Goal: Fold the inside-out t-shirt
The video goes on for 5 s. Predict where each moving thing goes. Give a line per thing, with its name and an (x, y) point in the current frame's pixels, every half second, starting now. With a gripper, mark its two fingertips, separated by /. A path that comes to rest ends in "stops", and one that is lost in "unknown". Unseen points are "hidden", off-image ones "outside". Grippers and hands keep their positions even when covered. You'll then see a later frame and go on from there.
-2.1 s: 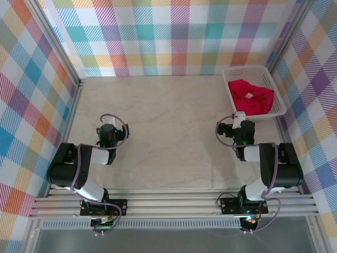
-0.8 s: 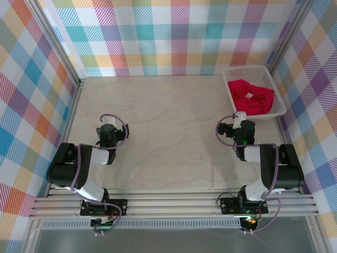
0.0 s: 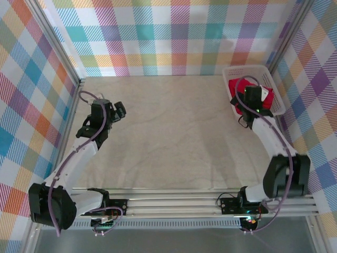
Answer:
red t-shirt: (250, 98) (250, 98) (248, 100) (233, 88) (206, 72) (173, 106) (166, 121) (166, 121) (166, 121) (166, 119) (168, 113)
white plastic basket: (254, 92) (254, 92) (252, 93) (248, 95) (243, 99) stops
robot's left gripper: (99, 114)/(118, 106) (115, 119)/(131, 111) (120, 117)/(134, 110) (124, 116)/(137, 109) (125, 122)/(137, 114) (116, 124)/(129, 116) (110, 136)/(121, 130) (111, 140)/(121, 134) (113, 143)/(123, 137) (113, 143)/(124, 137) (117, 140)/(127, 134)
robot's right gripper: (239, 98)/(256, 109) (241, 98)/(252, 106) (242, 94)/(242, 94) (236, 75)/(236, 75) (208, 23)/(208, 23) (162, 81)/(176, 84) (152, 108)/(164, 109) (156, 99)/(156, 99) (155, 113)/(165, 114) (155, 106)/(155, 106) (188, 58)/(188, 58)

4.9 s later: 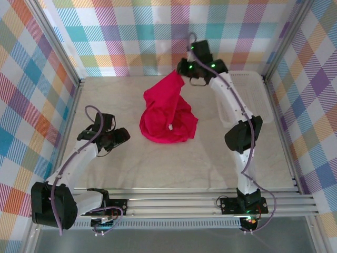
red t-shirt: (168, 112) (169, 114) (170, 116) (171, 117) (171, 117) (171, 117) (171, 117) (171, 117) (164, 110) (142, 96) (162, 122)
robot's left gripper: (115, 143)/(126, 137) (128, 136)/(137, 130) (138, 135)/(145, 130) (147, 124)/(147, 124) (133, 88)/(133, 88) (136, 114)/(142, 112) (139, 121)/(141, 120) (144, 119)/(144, 119) (127, 96)/(127, 96) (90, 67)/(90, 67) (118, 87)/(118, 87)
robot's right gripper: (179, 69)/(179, 69) (178, 82)/(188, 86) (183, 123)/(194, 124) (182, 118)/(182, 118) (186, 81)/(188, 81) (184, 122)/(194, 122) (183, 124)/(191, 125) (182, 126)/(191, 128) (183, 111)/(183, 111) (209, 63)/(209, 63) (193, 75)/(193, 75)

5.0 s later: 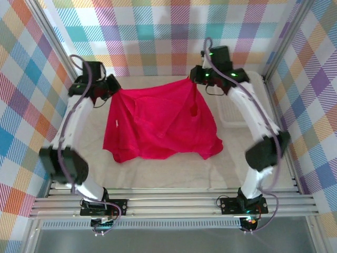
red t-shirt: (162, 122) (163, 129) (164, 128) (164, 128) (164, 131) (160, 126) (160, 121) (160, 121) (160, 121) (161, 122) (162, 124)
robot's left gripper: (118, 86)/(118, 86) (111, 117)/(118, 113) (117, 141)/(123, 137) (120, 136)/(120, 136) (103, 118)/(103, 118) (98, 109)/(98, 109) (98, 94)/(108, 87) (136, 122)/(144, 117) (120, 112)/(127, 107) (112, 108)/(119, 104) (106, 116)/(112, 113)
robot's right gripper: (193, 75)/(193, 75) (180, 104)/(190, 106) (168, 124)/(178, 127) (171, 121)/(171, 121) (191, 105)/(191, 105) (199, 77)/(199, 77) (189, 68)/(197, 73) (167, 100)/(175, 104) (176, 136)/(183, 139) (189, 148)/(197, 150) (191, 141)/(199, 143)

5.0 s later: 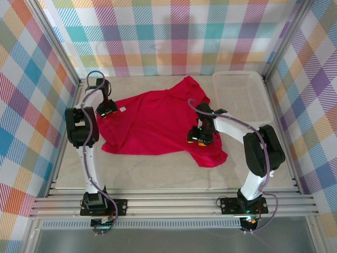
red t-shirt: (162, 124) (162, 124) (162, 124) (161, 124) (160, 122) (160, 122) (164, 126) (162, 126) (152, 126) (160, 132) (160, 133)
robot's left gripper: (105, 116)/(112, 113) (104, 117)/(109, 115) (101, 118)/(106, 116) (104, 117)/(104, 117) (100, 97)/(100, 97) (94, 87)/(94, 87) (102, 100)/(108, 95) (125, 124)/(130, 120) (150, 148)/(156, 144) (155, 110)/(161, 106) (152, 122)/(157, 119)
robot's right gripper: (191, 141)/(199, 143) (183, 141)/(191, 143) (183, 144)/(191, 146) (183, 144)/(191, 146) (186, 144)/(193, 145) (189, 145)/(195, 146) (180, 129)/(190, 132) (176, 127)/(185, 130) (160, 102)/(169, 105) (180, 100)/(187, 102) (179, 129)/(184, 131)

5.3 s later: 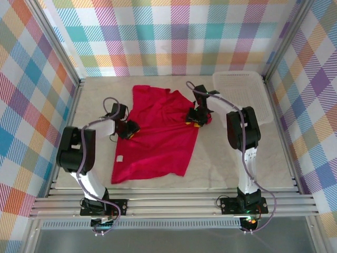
robot's left gripper: (134, 134)/(138, 131) (132, 102)/(140, 99) (134, 108)/(141, 107) (129, 106)/(129, 106) (127, 104)/(136, 102) (133, 103)/(135, 103) (121, 99)/(121, 99) (102, 123)/(103, 123) (104, 102)/(111, 99) (128, 109)/(138, 107) (135, 101)/(137, 100)
robot's right gripper: (188, 123)/(194, 125) (178, 118)/(186, 119) (171, 106)/(180, 109) (180, 110)/(187, 113) (180, 111)/(187, 114) (180, 111)/(186, 114) (184, 114)/(189, 117) (187, 115)/(193, 118) (189, 114)/(195, 116) (175, 104)/(183, 106) (173, 105)/(176, 106)

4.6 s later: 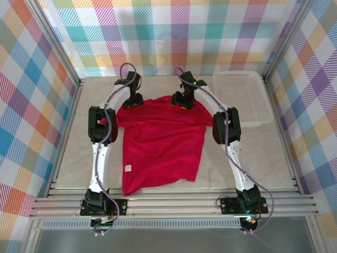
red t-shirt: (161, 137) (161, 136) (161, 132) (160, 130) (160, 131) (158, 133) (159, 133) (159, 133) (156, 140) stops
robot's left gripper: (129, 107)/(139, 105) (135, 100)/(137, 100) (131, 92)/(135, 87) (135, 102)/(141, 98) (139, 138)/(146, 134) (131, 145)/(138, 142) (149, 133)/(156, 131) (177, 146)/(183, 144) (167, 161)/(173, 159) (162, 129)/(168, 126) (137, 101)/(142, 98)
robot's right gripper: (173, 104)/(182, 107) (174, 105)/(175, 106) (184, 93)/(187, 95) (177, 88)/(183, 92) (180, 138)/(189, 141) (187, 162)/(196, 165) (187, 111)/(194, 114) (180, 97)/(187, 100) (184, 93)/(190, 97) (182, 92)/(187, 97) (166, 106)/(173, 109)

